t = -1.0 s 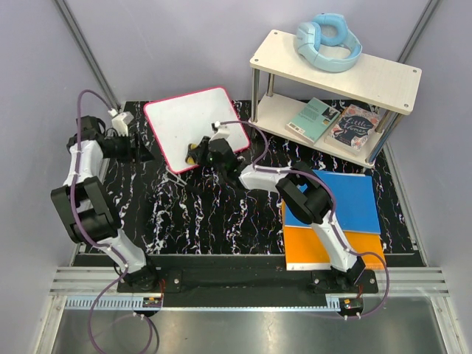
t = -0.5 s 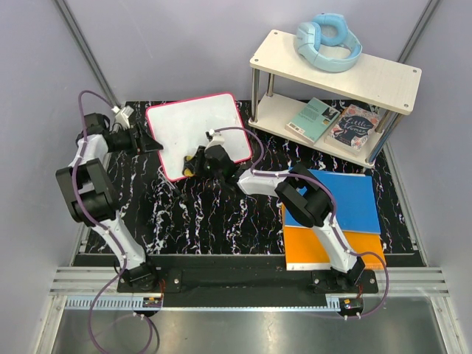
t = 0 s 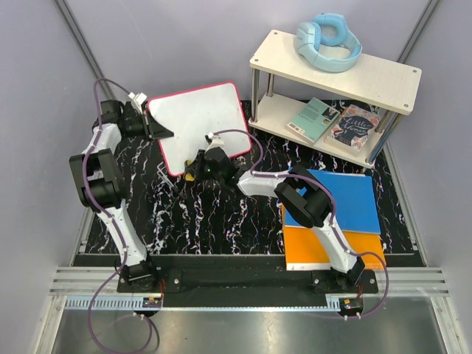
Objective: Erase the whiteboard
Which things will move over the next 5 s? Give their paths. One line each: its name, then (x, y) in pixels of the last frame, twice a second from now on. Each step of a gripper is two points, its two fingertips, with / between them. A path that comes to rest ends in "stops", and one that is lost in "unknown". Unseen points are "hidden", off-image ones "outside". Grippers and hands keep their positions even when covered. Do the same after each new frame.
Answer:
red-framed whiteboard: (201, 127) (188, 126) (175, 132) (164, 140) (167, 141) (169, 142) stops
yellow bone-shaped eraser: (190, 170) (194, 179) (196, 181) (196, 181) (209, 186) (221, 187) (217, 186) (209, 186) stops
robot's left gripper: (172, 134)/(172, 134) (167, 134)/(167, 134) (150, 141)/(150, 141) (141, 154)/(141, 154) (145, 165)/(145, 165) (146, 168)/(146, 168) stops
robot's right gripper: (189, 169)/(192, 169) (194, 180)/(197, 180) (194, 180)/(197, 180) (195, 181)/(198, 181) (203, 185)/(206, 185) (224, 179)/(227, 180) (215, 180)/(236, 184) (224, 163)/(242, 167) (211, 148)/(224, 153) (208, 143)/(217, 149) (211, 146)/(217, 150)

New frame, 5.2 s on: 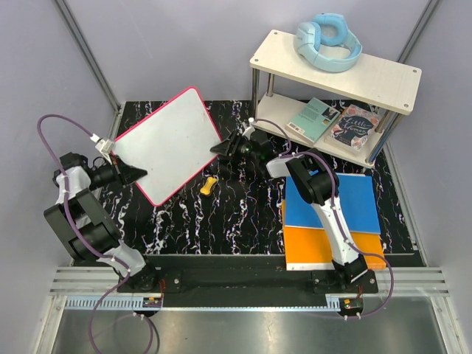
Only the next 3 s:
red-framed whiteboard: (169, 146) (169, 149) (171, 150) (173, 153) stops
robot's left gripper: (147, 171)/(147, 171) (148, 174)/(148, 174) (145, 179)/(148, 180) (138, 186)/(150, 186) (128, 186)/(146, 189) (119, 185)/(141, 190) (118, 182)/(142, 190)
robot's right gripper: (211, 149)/(217, 153) (212, 154)/(219, 158) (214, 151)/(223, 156) (216, 152)/(226, 157) (216, 155)/(227, 160) (219, 151)/(230, 156) (239, 145)/(258, 148)

